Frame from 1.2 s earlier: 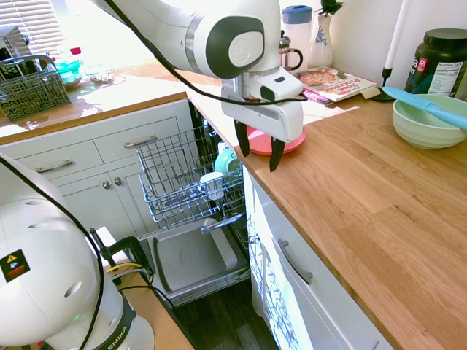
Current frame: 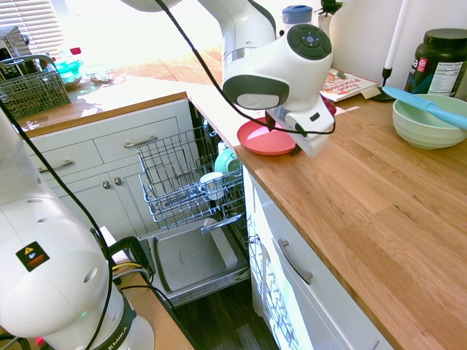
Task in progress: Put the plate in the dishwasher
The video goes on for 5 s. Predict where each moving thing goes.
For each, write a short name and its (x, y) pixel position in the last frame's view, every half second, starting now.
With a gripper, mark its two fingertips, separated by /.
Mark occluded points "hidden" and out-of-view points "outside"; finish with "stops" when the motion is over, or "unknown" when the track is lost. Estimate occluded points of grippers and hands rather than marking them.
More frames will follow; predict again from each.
red plastic plate: (271, 136) (270, 135) (266, 133) (262, 131) (257, 129) (255, 108) (252, 42) (195, 99) (184, 128) (180, 146) (171, 156)
robot gripper: (270, 132)/(292, 155) (267, 133)/(289, 155) (270, 135)/(285, 153) (272, 139)/(280, 149) (274, 139)/(278, 145) (278, 108)/(281, 112) (277, 23)/(281, 26) (203, 77)/(208, 78) (183, 104)/(188, 104) (177, 122)/(180, 121) (168, 132)/(171, 132)

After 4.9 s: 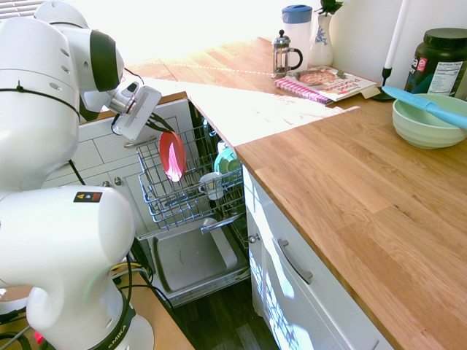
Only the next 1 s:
red plastic plate: (172, 156) (166, 156) (163, 172)
robot gripper: (171, 132)/(174, 132) (159, 133)/(163, 132) (153, 131)/(164, 125)

